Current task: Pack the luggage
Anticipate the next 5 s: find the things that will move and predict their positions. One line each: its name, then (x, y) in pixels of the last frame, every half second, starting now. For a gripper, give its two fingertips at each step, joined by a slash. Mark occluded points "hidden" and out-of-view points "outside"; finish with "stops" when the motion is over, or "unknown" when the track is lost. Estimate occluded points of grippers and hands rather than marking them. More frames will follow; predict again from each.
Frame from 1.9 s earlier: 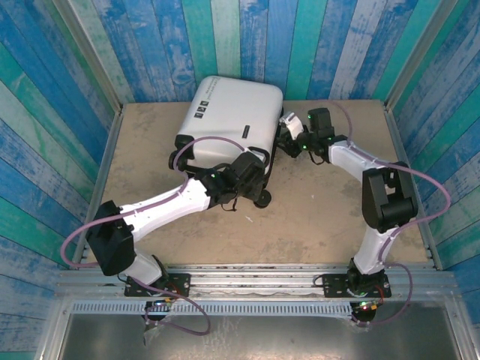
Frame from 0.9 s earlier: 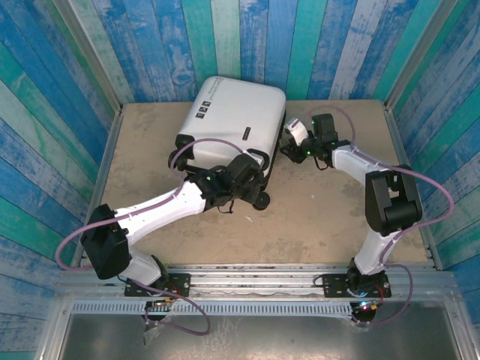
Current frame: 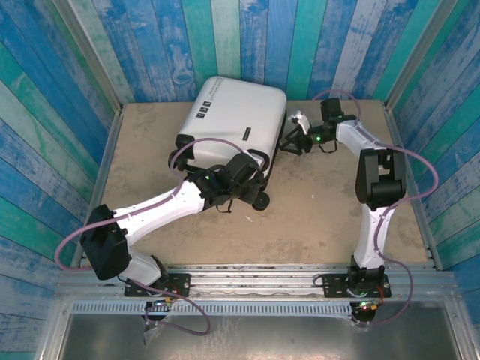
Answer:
white wheeled suitcase: (230, 133) (231, 134) (233, 136) (234, 136) (238, 139) (242, 142) (248, 145) (254, 142) stops
robot's left gripper: (249, 183)/(260, 188) (249, 185)/(259, 191) (248, 188)/(258, 194) (247, 188)/(257, 193) (246, 190)/(256, 196) (253, 196)/(261, 205) (259, 217)/(263, 228) (255, 203)/(267, 230) (275, 195)/(296, 209) (275, 201)/(287, 206) (279, 205)/(279, 205)
robot's right gripper: (281, 148)/(286, 139) (280, 153)/(285, 145) (281, 152)/(286, 146) (281, 153)/(281, 153) (287, 150)/(287, 150) (300, 139)/(300, 139) (304, 128)/(304, 128) (307, 121)/(307, 121) (310, 120)/(310, 120) (313, 124)/(313, 124) (310, 135)/(310, 135)

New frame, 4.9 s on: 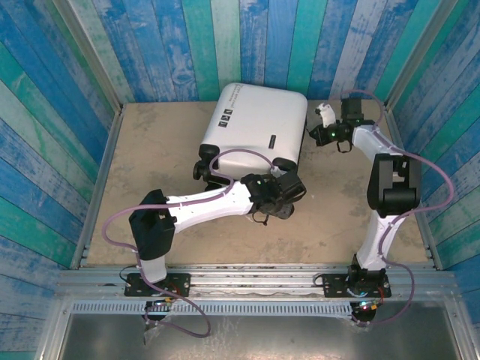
white wheeled suitcase: (253, 142) (253, 142) (253, 142) (253, 142) (253, 142) (253, 142) (253, 142) (253, 142) (253, 142) (247, 154) (236, 155)
robot's left gripper: (278, 205)/(279, 205) (278, 205)/(278, 205) (275, 204)/(275, 204) (275, 204)/(275, 204) (256, 200)/(256, 200) (250, 181)/(278, 189) (265, 191)/(292, 195) (278, 185)/(296, 187) (278, 186)/(290, 189) (240, 204)/(250, 210) (219, 208)/(230, 214)
robot's right gripper: (310, 134)/(310, 134) (306, 137)/(316, 134) (304, 137)/(312, 134) (303, 130)/(307, 129) (301, 137)/(301, 137) (314, 127)/(322, 125) (324, 139)/(338, 141) (322, 144)/(334, 146) (321, 148)/(334, 147) (295, 169)/(308, 162) (296, 178)/(309, 172)

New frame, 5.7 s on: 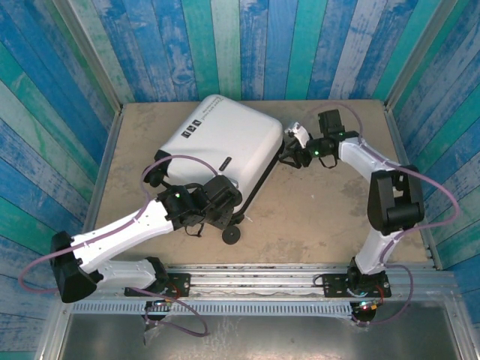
white wheeled suitcase: (221, 156) (221, 156) (221, 156) (221, 156) (226, 158) (234, 159) (234, 155) (233, 153) (233, 153) (241, 146) (242, 137)
robot's left gripper: (219, 209)/(229, 214) (219, 209)/(230, 214) (219, 209)/(230, 214) (220, 209)/(230, 215) (226, 212)/(236, 219) (232, 212)/(241, 221) (234, 208)/(242, 218) (234, 195)/(251, 219) (178, 204)/(189, 201) (176, 190)/(185, 186) (172, 142)/(189, 140)
robot's right gripper: (280, 160)/(286, 150) (279, 166)/(283, 159) (279, 163)/(281, 160) (283, 159)/(283, 159) (295, 148)/(295, 148) (296, 141)/(296, 141) (290, 137)/(290, 137) (285, 120)/(292, 115) (282, 109)/(288, 106) (284, 125)/(289, 122) (300, 144)/(306, 138)

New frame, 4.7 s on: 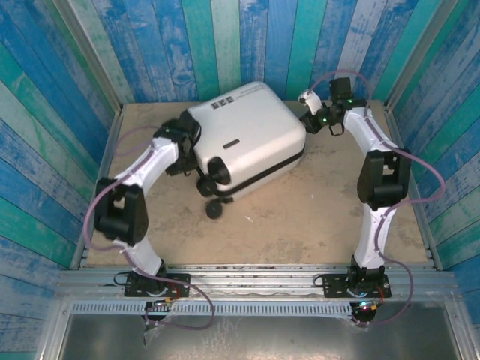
white wheeled suitcase: (247, 141) (239, 135) (236, 132) (236, 132) (237, 132) (237, 131) (238, 131) (238, 131) (242, 126) stops
robot's left gripper: (177, 170)/(187, 168) (162, 119)/(182, 115) (163, 108)/(183, 101) (189, 110)/(210, 108) (201, 115)/(222, 115) (219, 127)/(239, 132) (221, 123)/(240, 128) (221, 123)/(240, 129) (221, 123)/(239, 129) (220, 124)/(238, 129) (215, 126)/(234, 131)
robot's right gripper: (293, 126)/(298, 121) (280, 169)/(285, 161) (276, 178)/(286, 171) (253, 196)/(265, 188) (255, 184)/(255, 184) (262, 181)/(262, 181) (270, 176)/(270, 176) (288, 157)/(288, 157) (299, 138)/(299, 138) (308, 131)/(309, 131) (301, 142)/(311, 137)

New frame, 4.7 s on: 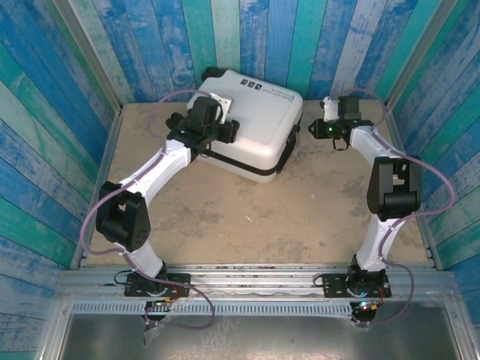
robot's left gripper: (220, 123)/(238, 129) (211, 136)/(230, 141) (211, 145)/(231, 152) (208, 135)/(229, 142) (204, 134)/(225, 143) (212, 137)/(230, 150) (214, 136)/(232, 150) (210, 129)/(230, 137) (242, 115)/(257, 114) (248, 121)/(263, 122) (247, 121)/(261, 121)
robot's right gripper: (309, 128)/(315, 128) (301, 142)/(309, 133) (295, 141)/(301, 131) (295, 137)/(300, 129) (296, 132)/(296, 132) (298, 126)/(298, 126) (296, 131)/(296, 131) (300, 126)/(300, 126) (300, 126)/(300, 126) (301, 125)/(301, 125) (303, 120)/(303, 120)

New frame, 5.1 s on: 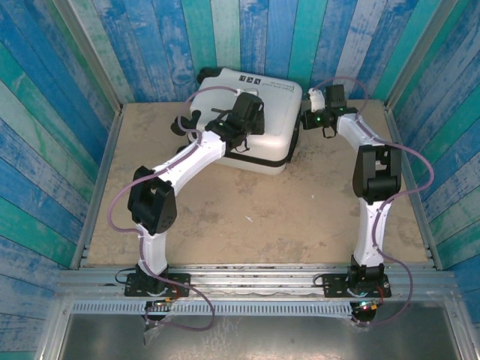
white wheeled suitcase: (243, 121) (243, 121) (243, 121) (241, 123) (235, 133) (211, 163) (194, 184) (194, 184) (194, 183) (193, 178) (190, 170)
robot's left gripper: (247, 121)/(261, 121) (232, 123)/(253, 123) (153, 95)/(176, 85) (170, 109)/(189, 103) (164, 133)/(183, 126) (155, 122)/(178, 117) (242, 167)/(260, 181) (247, 258)/(261, 277) (207, 244)/(232, 255) (225, 238)/(247, 252) (223, 224)/(245, 239)
robot's right gripper: (303, 118)/(303, 118) (311, 102)/(319, 102) (307, 78)/(313, 82) (292, 84)/(296, 87) (285, 94)/(288, 95) (256, 130)/(260, 129) (300, 137)/(308, 135) (316, 167)/(324, 166) (312, 179)/(321, 178) (311, 183)/(320, 182) (310, 186)/(319, 185)

